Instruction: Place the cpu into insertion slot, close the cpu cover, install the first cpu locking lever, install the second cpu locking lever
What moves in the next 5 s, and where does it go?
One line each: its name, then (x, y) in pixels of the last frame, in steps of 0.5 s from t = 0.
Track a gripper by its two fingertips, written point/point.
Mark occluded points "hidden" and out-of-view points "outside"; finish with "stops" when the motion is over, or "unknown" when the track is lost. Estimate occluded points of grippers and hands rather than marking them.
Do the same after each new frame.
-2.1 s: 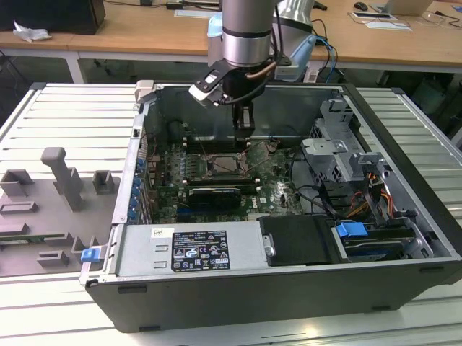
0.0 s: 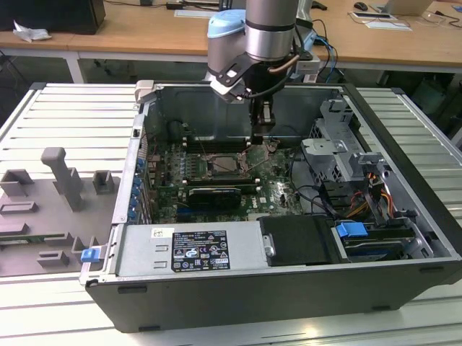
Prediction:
gripper: (257, 145)/(257, 145) (259, 145)/(259, 145) (261, 145)/(261, 145) (263, 145)/(263, 145) (265, 145)/(265, 145) (267, 145)/(267, 145) (270, 145)/(270, 145) (273, 146)/(273, 146) (275, 148)/(275, 148) stops

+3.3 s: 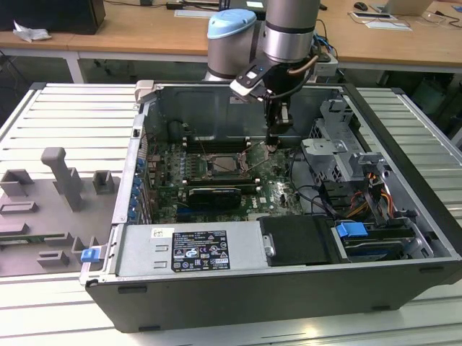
gripper: (272, 145)/(272, 145) (274, 147)/(274, 147) (276, 149)/(276, 149) (277, 151)/(277, 151) (277, 152)/(277, 152) (276, 153)/(276, 153) (272, 153)/(271, 153) (268, 153)/(268, 153) (267, 153)/(267, 153) stops

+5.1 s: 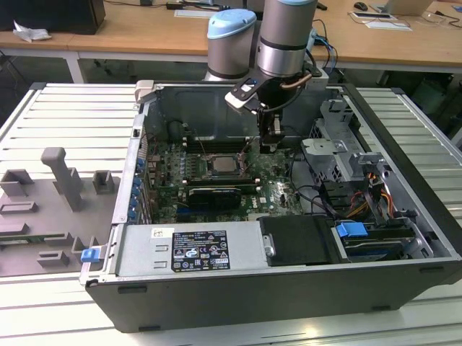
metal CPU socket cover: (248, 153) (247, 153) (247, 152) (246, 152) (244, 152) (242, 152) (239, 152) (235, 156) (230, 160) (226, 164) (226, 164)
gripper: (264, 154)/(264, 153) (262, 154)/(262, 153) (262, 152)/(262, 152) (260, 152)/(260, 151) (256, 152)/(256, 152) (253, 152)/(253, 152) (249, 152)/(249, 152) (245, 152)/(245, 152) (241, 152)/(241, 152) (235, 153)/(235, 153) (232, 154)/(232, 153)

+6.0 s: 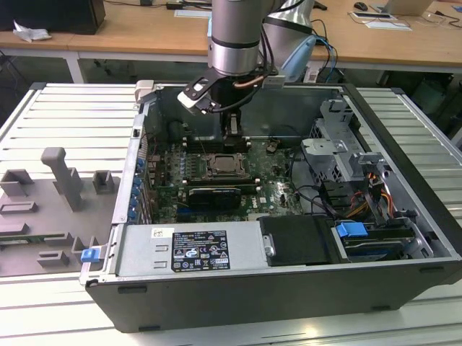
gripper: (228, 154)/(227, 154) (223, 155)/(223, 154) (222, 152)/(222, 152) (223, 144)/(223, 144) stops

